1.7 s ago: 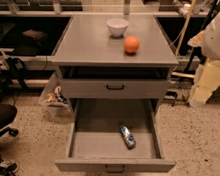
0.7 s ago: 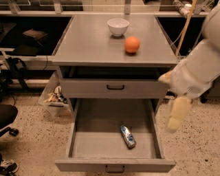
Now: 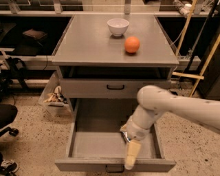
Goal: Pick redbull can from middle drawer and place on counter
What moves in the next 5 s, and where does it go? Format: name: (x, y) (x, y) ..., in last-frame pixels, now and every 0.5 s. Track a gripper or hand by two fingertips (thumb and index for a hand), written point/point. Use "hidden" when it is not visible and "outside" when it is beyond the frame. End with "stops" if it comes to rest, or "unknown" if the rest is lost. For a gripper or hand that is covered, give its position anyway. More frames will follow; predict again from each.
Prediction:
robot gripper with yellow fingers: (128, 167)/(121, 130) (119, 171)/(121, 133) (116, 171)/(122, 133) (123, 154)/(135, 127) (126, 148)/(140, 125) (125, 146)/(140, 125) (121, 140)/(136, 126) (119, 136)/(134, 126) (114, 133)/(130, 128) (109, 130)/(126, 130) (108, 130)/(126, 130)

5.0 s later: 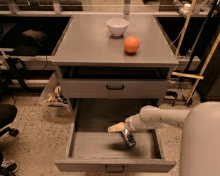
blue and silver Red Bull can: (128, 137) (128, 137) (129, 137) (127, 137) (123, 138) (122, 139) (123, 138) (124, 137) (123, 138) (108, 131) (84, 133)
robot gripper with yellow fingers: (108, 130)/(126, 130) (109, 131)/(127, 133) (110, 133)/(127, 135) (112, 134)/(126, 137) (116, 135)/(122, 137) (117, 134)/(121, 137) (119, 133)/(122, 136) (121, 132)/(124, 135) (121, 133)/(123, 137) (104, 128)/(106, 131) (78, 129)/(82, 131)

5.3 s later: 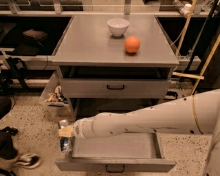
blue and silver Red Bull can: (65, 136) (66, 133) (76, 119) (84, 102) (85, 83) (84, 65) (82, 50) (80, 18) (84, 3) (102, 20) (109, 26)
robot gripper with yellow fingers: (59, 133)/(63, 133) (60, 130)/(63, 131) (70, 116)/(73, 117) (79, 98)/(82, 100) (78, 79)/(82, 81) (78, 62)/(81, 64) (75, 47)/(79, 48) (73, 13)/(77, 16) (78, 0)/(81, 1) (98, 16)/(101, 18) (105, 23)/(108, 24)
human hand: outside outside outside outside outside outside (18, 49)/(34, 52) (22, 74)/(28, 81) (23, 95)/(23, 103) (8, 91)/(10, 95) outside

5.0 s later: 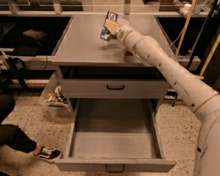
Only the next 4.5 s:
blue and silver Red Bull can: (109, 26) (106, 29) (106, 30) (107, 31) (108, 33) (108, 37) (109, 41) hidden hidden hidden
robot gripper with yellow fingers: (105, 23)/(108, 24) (102, 26)/(105, 27) (102, 27)/(105, 29) (103, 28)/(106, 29) (101, 27)/(107, 29) (98, 27)/(108, 29) (95, 26)/(109, 30) (66, 39)/(86, 40) (53, 51)/(75, 47) (54, 50)/(76, 46)

